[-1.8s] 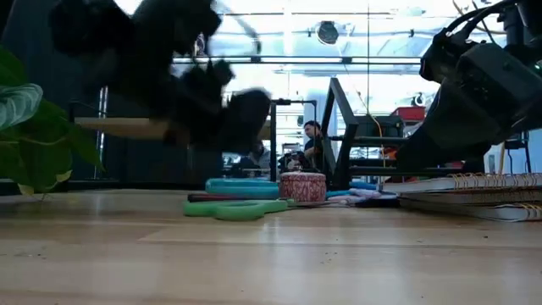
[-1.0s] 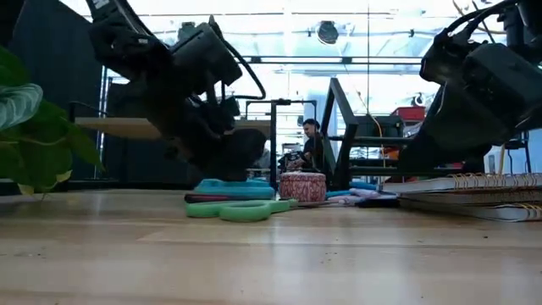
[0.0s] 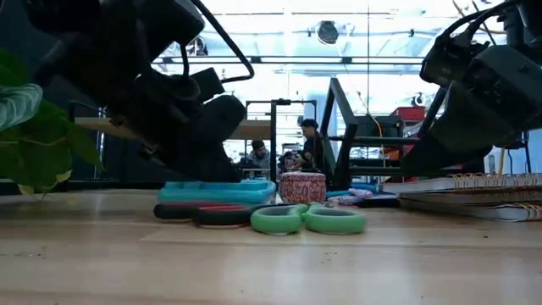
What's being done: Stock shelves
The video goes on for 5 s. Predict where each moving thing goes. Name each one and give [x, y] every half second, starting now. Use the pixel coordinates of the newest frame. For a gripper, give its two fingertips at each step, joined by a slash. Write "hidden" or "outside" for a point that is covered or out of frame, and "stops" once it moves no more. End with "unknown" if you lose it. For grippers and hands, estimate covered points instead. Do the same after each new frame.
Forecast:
green-handled scissors: [307, 218] [322, 219] [337, 221] [352, 222] stops
black and red scissors: [222, 213] [225, 217] [229, 220] [232, 224] stops
left gripper: [232, 186]/[241, 183] [239, 139]/[246, 135] [246, 92]/[252, 87] [253, 46]/[257, 39] [239, 38]/[242, 32] [231, 46]/[234, 40] [207, 41]/[211, 36] [157, 17]/[160, 13] [149, 42]/[153, 38] [145, 67]/[149, 62] [142, 77]/[145, 73]
right gripper: [404, 174]/[401, 164] [406, 130]/[404, 121] [408, 86]/[406, 79] [410, 42]/[408, 36] [442, 53]/[441, 48] [438, 66]/[436, 61] [432, 71]/[431, 65] stops

